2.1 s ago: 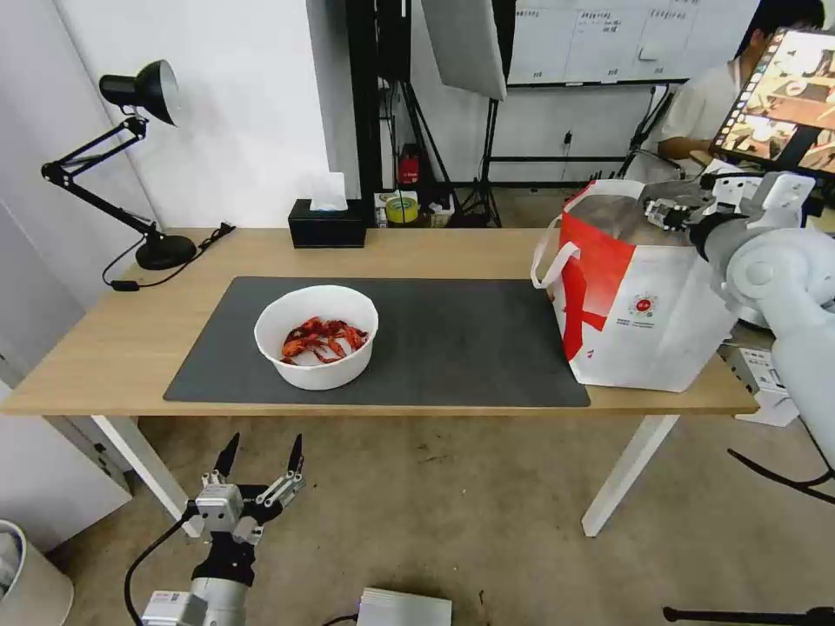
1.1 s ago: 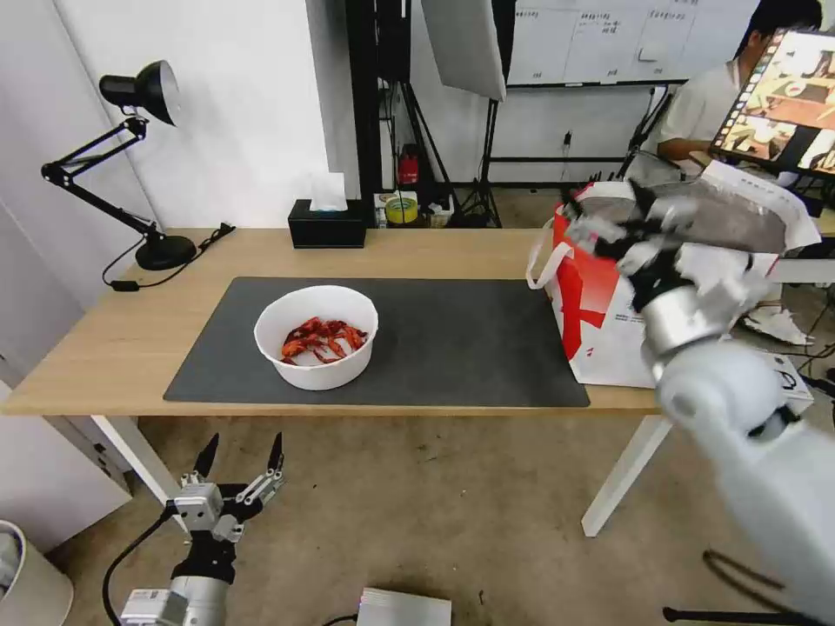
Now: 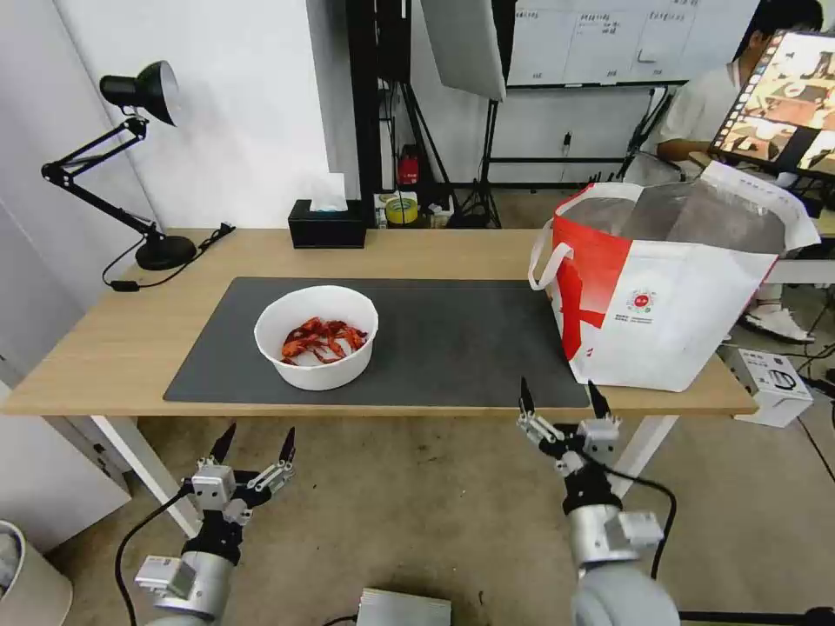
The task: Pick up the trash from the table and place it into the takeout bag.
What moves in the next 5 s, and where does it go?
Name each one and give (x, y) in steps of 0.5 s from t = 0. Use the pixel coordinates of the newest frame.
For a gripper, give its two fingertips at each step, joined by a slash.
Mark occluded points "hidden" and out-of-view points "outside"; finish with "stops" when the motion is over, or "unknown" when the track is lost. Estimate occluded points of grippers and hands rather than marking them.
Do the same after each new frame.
white bowl of crayfish shells: (317, 336) (317, 336) (317, 336) (317, 336) (317, 336) (317, 336) (317, 336) (317, 336) (317, 336) (322, 339) (333, 345)
robot's left gripper: (233, 427)/(294, 430) (239, 425)/(300, 428) (240, 423)/(301, 426) (238, 417)/(300, 421) (211, 363)/(272, 364) (208, 299)/(263, 294) (241, 298)/(290, 295) (243, 303)/(291, 300) (255, 323)/(301, 319) (270, 323)/(299, 321) (287, 328)/(292, 328)
robot's right gripper: (588, 387)/(524, 385) (571, 422)/(506, 424) (574, 433)/(508, 434) stops

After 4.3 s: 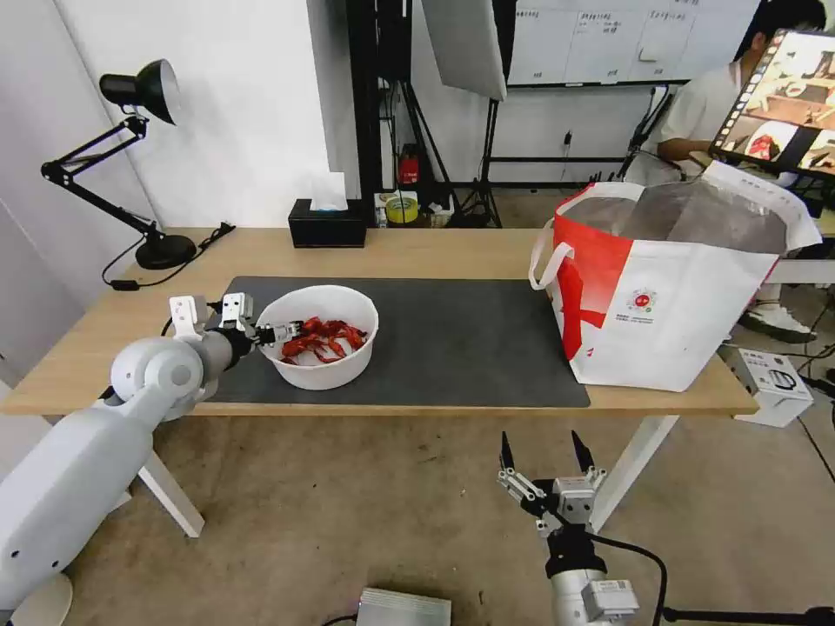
white bowl of crayfish shells: (317, 336) (328, 343) (339, 349) (359, 353) (419, 342) (512, 303) (606, 255) (684, 190) (695, 166) (669, 172) (642, 179)
robot's left gripper: (262, 325)/(302, 321) (281, 326)/(296, 324) (293, 331)/(293, 331) (310, 324)/(310, 324) (361, 316)/(361, 316) (447, 274)/(447, 274) (530, 219)/(530, 219) (605, 157)/(605, 157) (591, 141)/(592, 141) (570, 136)/(570, 136) (558, 159)/(558, 159)

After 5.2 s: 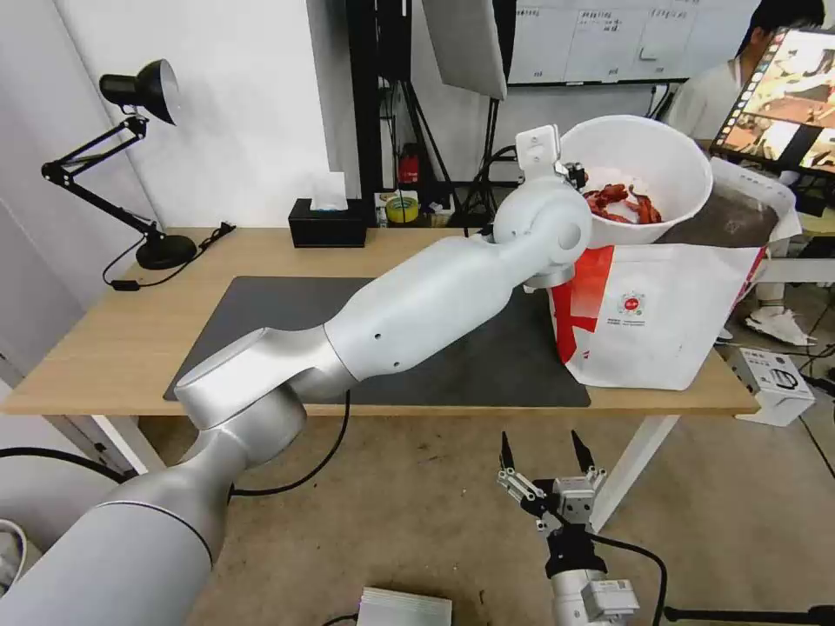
robot's left gripper: (557, 168)/(558, 168) (574, 170)/(586, 168) (561, 176)/(615, 166) (550, 182)/(622, 167) (523, 172)/(592, 169) (421, 194)/(476, 212) (295, 249)/(351, 258) (225, 322)/(291, 323) (248, 373)/(317, 377) (244, 394)/(309, 394) (233, 416)/(298, 418)

